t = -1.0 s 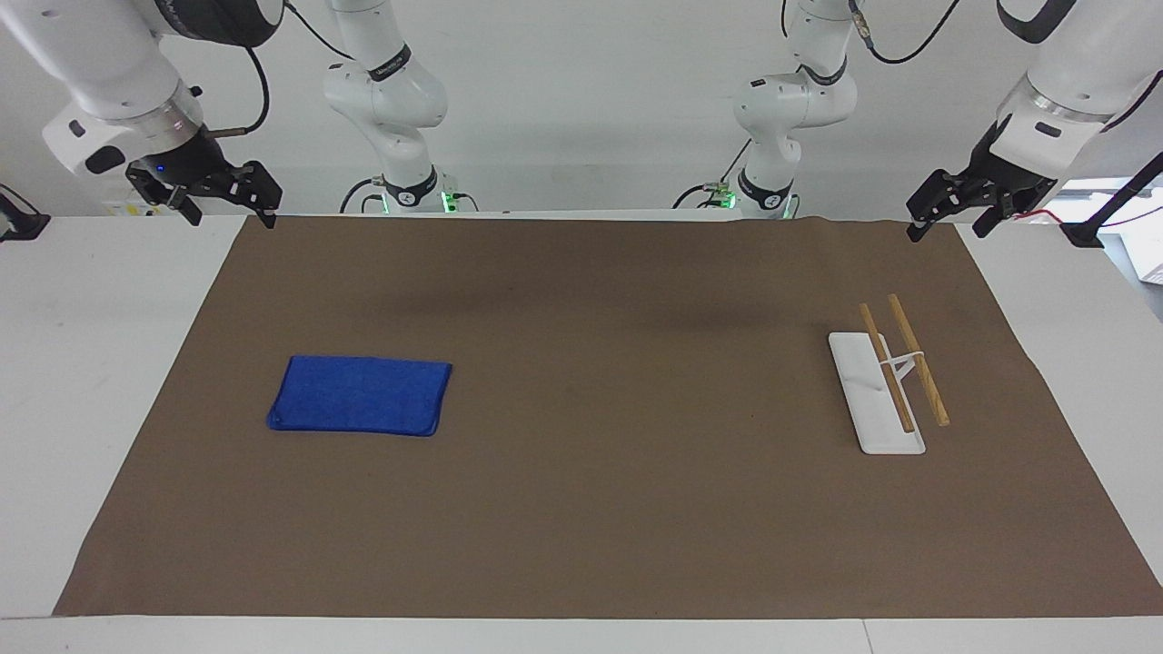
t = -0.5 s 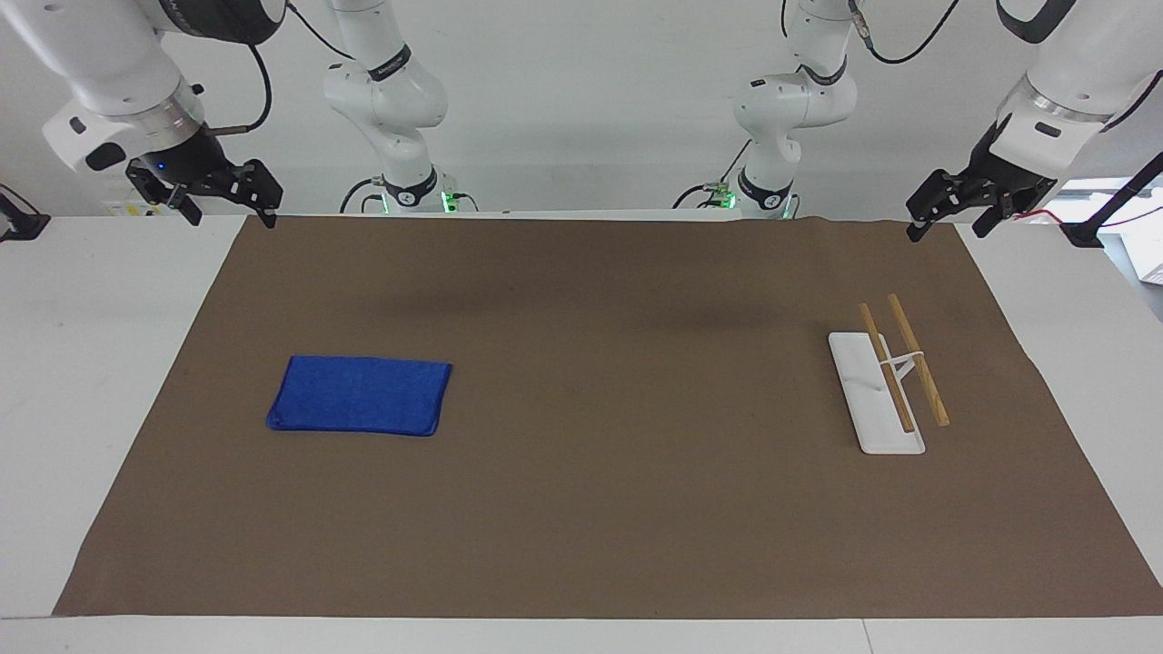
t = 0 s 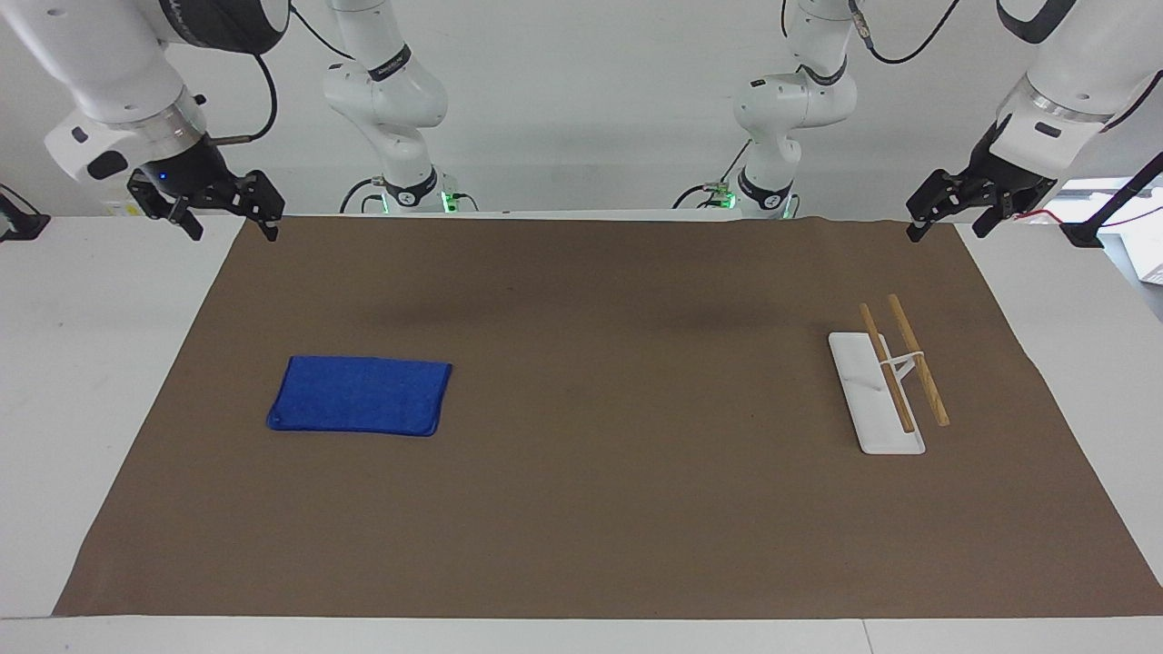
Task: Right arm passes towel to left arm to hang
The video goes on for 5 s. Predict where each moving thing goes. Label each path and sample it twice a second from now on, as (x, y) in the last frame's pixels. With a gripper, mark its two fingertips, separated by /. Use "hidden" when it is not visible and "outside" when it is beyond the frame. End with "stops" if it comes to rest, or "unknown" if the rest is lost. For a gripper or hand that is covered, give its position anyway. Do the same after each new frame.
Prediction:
blue towel: (360, 394) (360, 394) (360, 394) (360, 395) (362, 396) (372, 393) (431, 381) (542, 362) (637, 335) (659, 322) (661, 322)
robot's left gripper: (917, 236)/(978, 232) (917, 236)/(978, 232) (917, 236)/(978, 232) (917, 236)/(978, 232) (917, 236)/(978, 232) (917, 236)/(978, 232) (912, 220)/(972, 215) (858, 238)/(894, 216) (749, 318)/(764, 285) (702, 336)/(719, 301) (704, 332)/(711, 315)
robot's right gripper: (201, 237)/(271, 238) (307, 368)/(365, 366) (341, 385)/(388, 383) (345, 392)/(387, 391) (360, 394)/(377, 393) (363, 387)/(371, 387) (426, 372)/(434, 372) (538, 352)/(544, 354) (624, 327)/(629, 330) (650, 313)/(656, 316) (652, 313)/(657, 316)

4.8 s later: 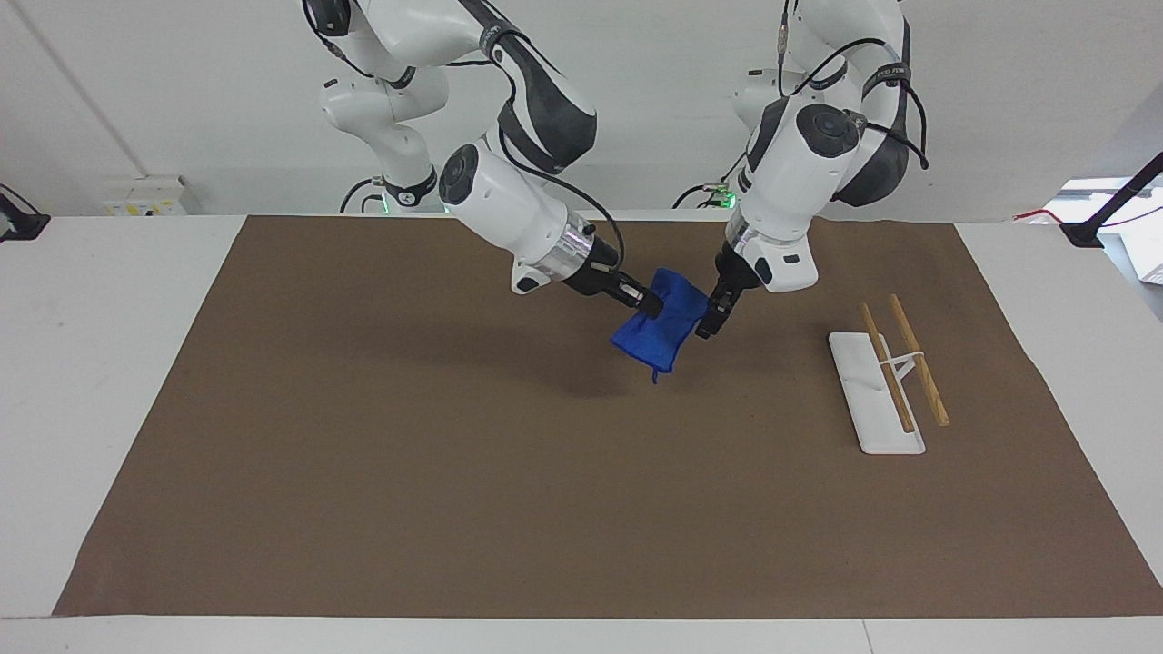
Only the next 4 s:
blue towel: (660, 322) (664, 322) (699, 342) (790, 356) (880, 359) (915, 363) (904, 371) (892, 378) (892, 378)
robot's left gripper: (703, 336)/(715, 307) (710, 326)/(710, 325) (720, 325)/(720, 324) (828, 324)/(828, 323) (960, 326)/(960, 325) (1017, 328)/(1017, 328) (1005, 340)/(1005, 334) (1028, 342)/(1027, 312) (964, 257)/(1007, 243)
robot's right gripper: (652, 313)/(657, 316) (652, 313)/(657, 316) (607, 327)/(642, 336) (376, 369)/(432, 370) (214, 252)/(289, 256) (227, 215)/(298, 219) (236, 214)/(304, 215) stops

